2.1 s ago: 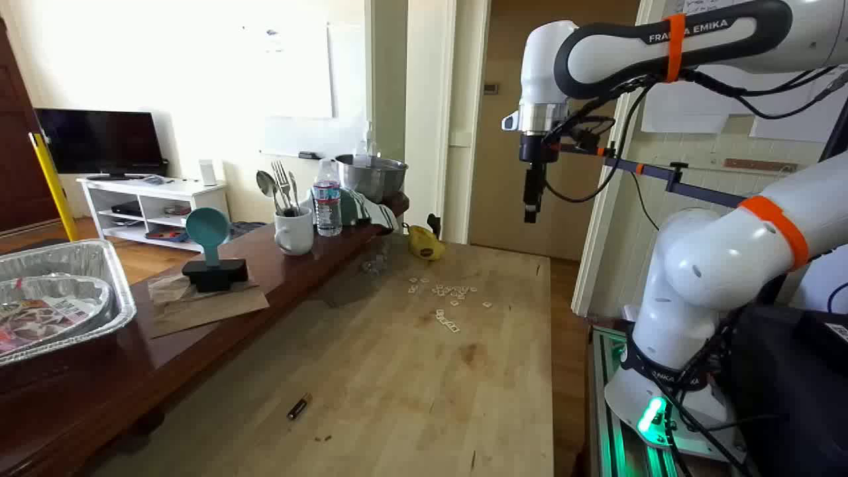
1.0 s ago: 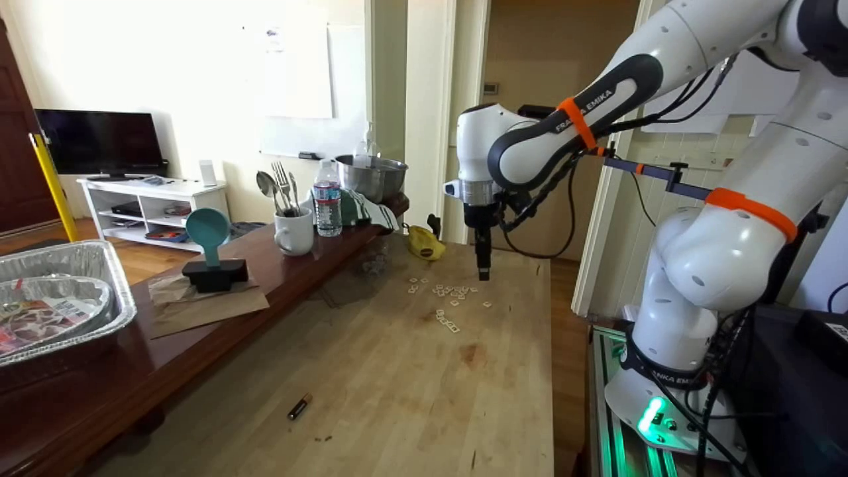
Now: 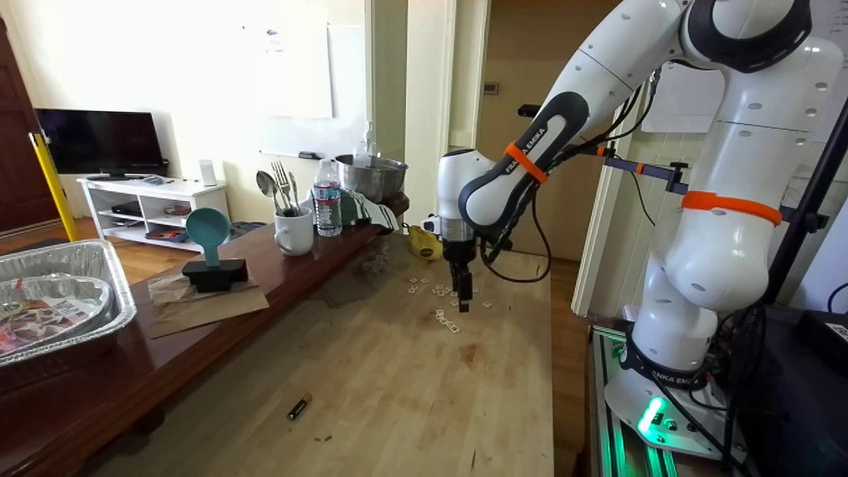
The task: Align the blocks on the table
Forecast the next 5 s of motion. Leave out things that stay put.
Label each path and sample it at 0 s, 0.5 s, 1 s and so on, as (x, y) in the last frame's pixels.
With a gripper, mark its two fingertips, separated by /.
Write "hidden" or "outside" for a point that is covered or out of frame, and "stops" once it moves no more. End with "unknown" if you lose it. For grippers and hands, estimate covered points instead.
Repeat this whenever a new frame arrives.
gripper: (457, 291)/(464, 310) (449, 290)/(452, 306) (442, 300)/(443, 305) (440, 310)/(440, 310) (435, 316)/(435, 316) (441, 309)/(441, 309) (446, 296)/(446, 296) (449, 300)/(449, 300) (452, 302)/(452, 302) (453, 312)/(454, 313) (448, 314)/(448, 314)

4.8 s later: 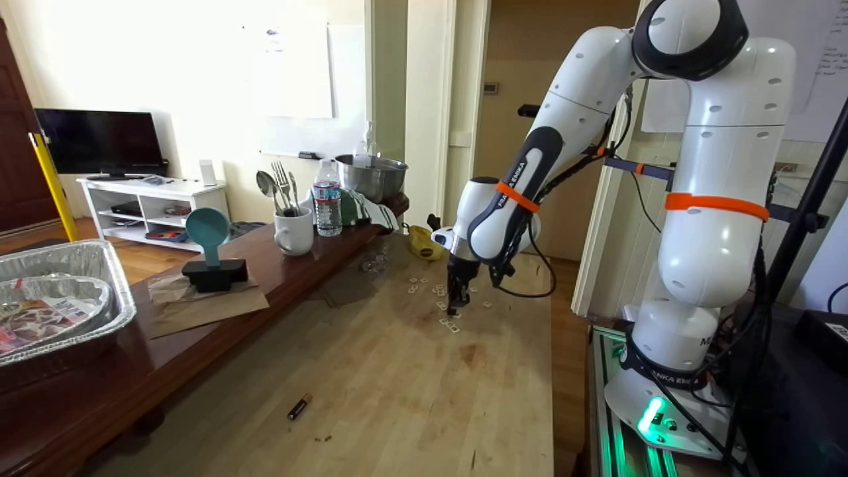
gripper: (451, 313)/(451, 314) (444, 314)/(444, 315) (439, 315)/(439, 315) (437, 315)/(437, 315) (435, 317)/(435, 317) (435, 317)/(435, 317) (431, 325)/(431, 325) (431, 326)/(431, 326) (431, 311)/(431, 312) (449, 313)/(449, 313) (450, 322)/(450, 322)

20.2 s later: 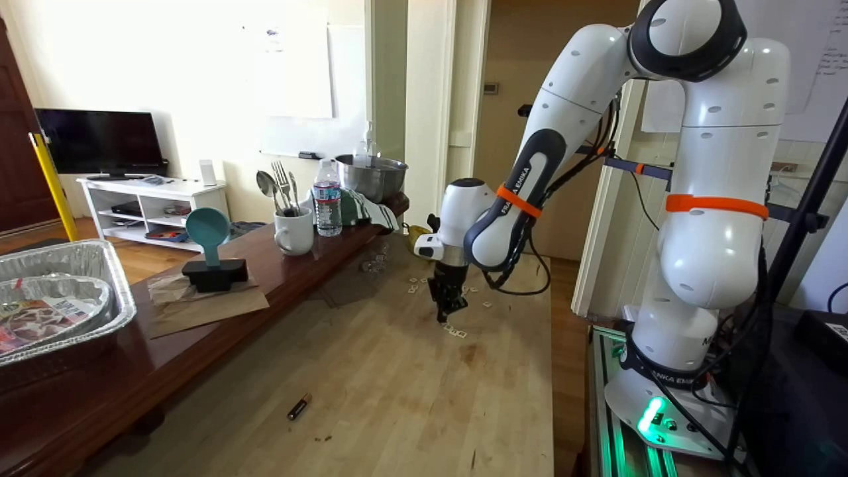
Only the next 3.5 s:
gripper: (441, 320)/(441, 320) (441, 322)/(441, 322) (441, 325)/(441, 325) (442, 327)/(442, 327) (441, 319)/(441, 319) (441, 317)/(441, 318) (452, 317)/(452, 317) (459, 304)/(464, 307)

